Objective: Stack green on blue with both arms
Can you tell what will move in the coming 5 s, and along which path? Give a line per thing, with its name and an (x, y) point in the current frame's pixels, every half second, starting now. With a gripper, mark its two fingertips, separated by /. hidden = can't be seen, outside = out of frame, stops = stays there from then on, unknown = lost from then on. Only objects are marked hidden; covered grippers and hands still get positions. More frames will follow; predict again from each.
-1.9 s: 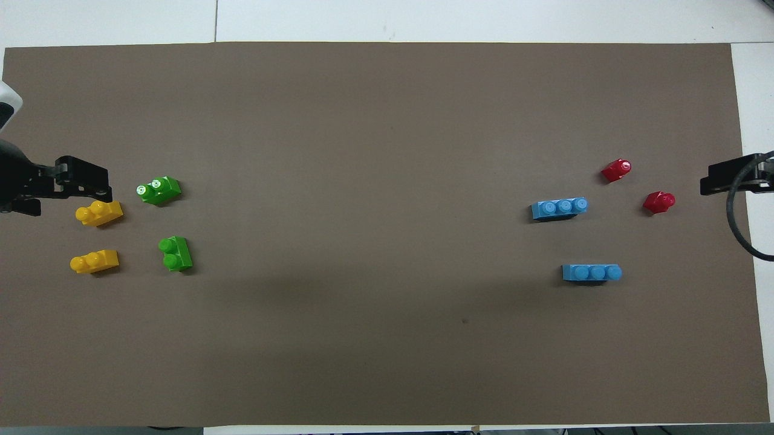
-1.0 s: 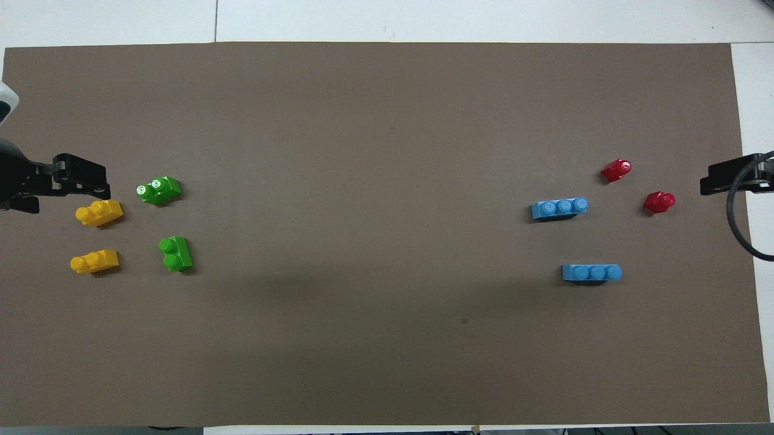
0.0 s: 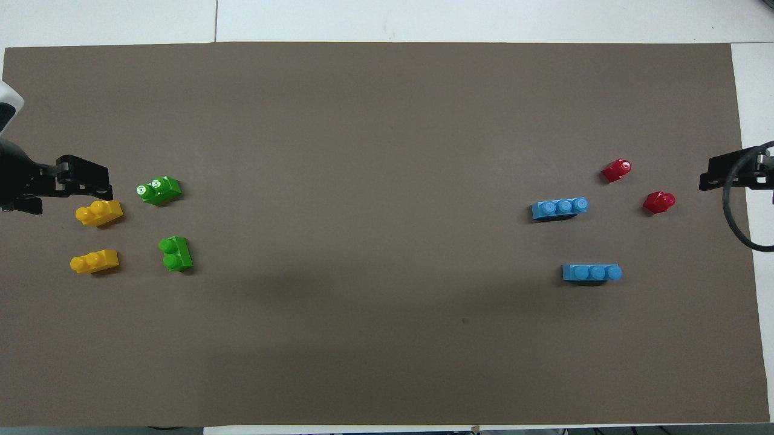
green two-stud brick: (175, 253) (175, 253) (175, 253) (175, 253) (175, 253) (175, 253) (175, 253) (175, 253) (173, 248) (168, 237) (173, 234)
blue three-stud brick: (559, 209) (559, 209) (559, 209) (559, 209) (559, 209) (559, 209) (559, 209) (559, 209) (559, 209) (560, 211) (510, 183)
robot's left gripper: (104, 192)/(37, 205) (114, 202)/(54, 216) (144, 230)/(90, 242) (170, 249)/(121, 260) (182, 249)/(136, 261) (191, 249)/(147, 261) (192, 244)/(150, 259) (190, 245)/(154, 257) (181, 244)/(165, 250) (170, 225)/(155, 234) (176, 222)/(163, 234)
robot's right gripper: outside/(705, 181) (699, 227)/(662, 172) (654, 228)/(639, 172) (630, 232)/(613, 183) (614, 220)/(601, 173) (604, 222)/(592, 177) (588, 222)/(578, 179) (582, 228)/(573, 187) (577, 226)/(570, 192) (573, 216)/(570, 201) (528, 187)/(525, 170)

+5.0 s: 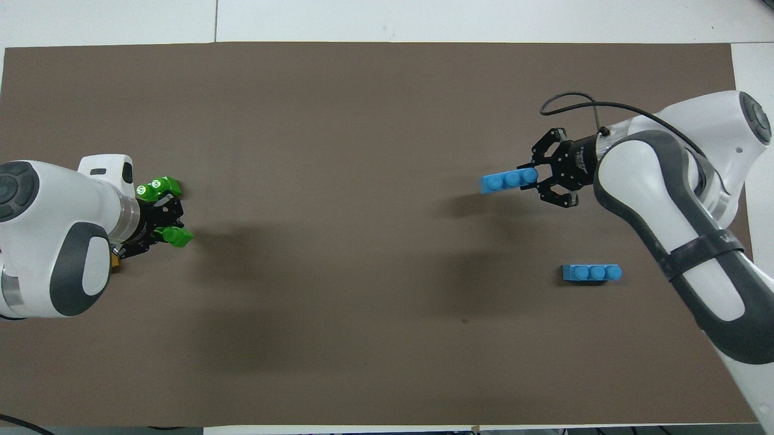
green two-stud brick: (173, 234) (184, 229) (229, 206) (272, 200) (317, 214) (328, 221) (335, 222) (339, 221) (343, 223) stops
blue three-stud brick: (508, 181) (398, 194) (362, 209) (355, 219) (352, 227) stops
robot's left gripper: (176, 222)/(164, 234) (183, 217)/(176, 233) (224, 195)/(225, 212) (264, 190)/(269, 207) (316, 209)/(321, 226) (325, 216)/(329, 233) (331, 211)/(335, 227) (335, 213)/(339, 229) (341, 215)/(345, 231) stops
robot's right gripper: (524, 186)/(521, 170) (412, 200)/(411, 183) (379, 217)/(380, 201) (371, 227)/(371, 211) (368, 234)/(368, 219) stops

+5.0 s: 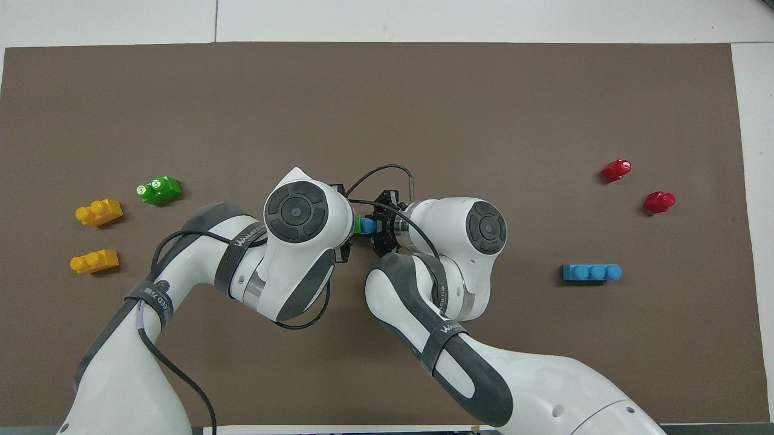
robot's left gripper: (343, 216)/(344, 232) (340, 203)/(343, 243) (300, 185)/(305, 231) (240, 190)/(237, 240) (174, 196)/(153, 245) (137, 210)/(96, 249) (134, 200)/(88, 237) (101, 186)/(41, 206) (106, 183)/(44, 199) stops
robot's right gripper: (369, 233)/(369, 217) (370, 234)/(371, 214) (384, 227)/(388, 185) (427, 204)/(429, 158) (541, 184)/(525, 138) (637, 179)/(597, 147) (710, 185)/(650, 173) (743, 196)/(677, 192) (746, 196)/(680, 192) (757, 188)/(691, 182) (758, 183)/(691, 181)

